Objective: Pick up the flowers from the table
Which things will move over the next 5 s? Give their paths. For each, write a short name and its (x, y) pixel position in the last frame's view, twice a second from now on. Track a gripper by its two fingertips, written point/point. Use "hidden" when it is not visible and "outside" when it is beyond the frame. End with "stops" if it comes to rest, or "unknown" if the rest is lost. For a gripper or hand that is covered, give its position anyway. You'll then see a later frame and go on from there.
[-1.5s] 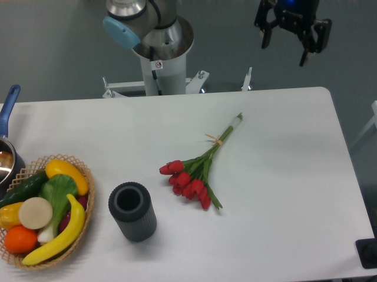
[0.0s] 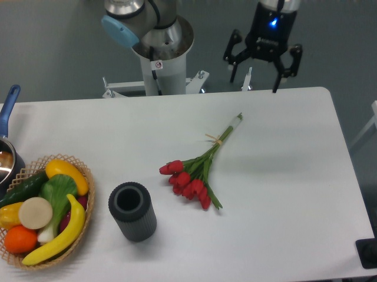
gripper: (273, 90)/(234, 81) (254, 107)/(218, 99) (239, 120)/(207, 110) (228, 137)/(199, 124) (229, 151)/(202, 137) (224, 158)/(198, 142) (219, 163)/(195, 147) (217, 163)/(193, 147) (218, 165)/(194, 149) (216, 165)/(196, 151) (214, 164)/(198, 153)

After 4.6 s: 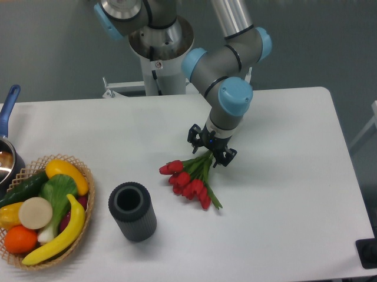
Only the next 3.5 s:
red tulip bouquet: (201, 166) (200, 166) (200, 166) (201, 165) (203, 167) (210, 156) (224, 144) (233, 141)
gripper: (215, 164)/(196, 152) (212, 163)/(199, 154) (210, 162)/(200, 156) (212, 162)/(203, 156) (217, 163)/(206, 157) (223, 150)/(210, 145) (237, 137)/(222, 132) (243, 135)/(228, 131)

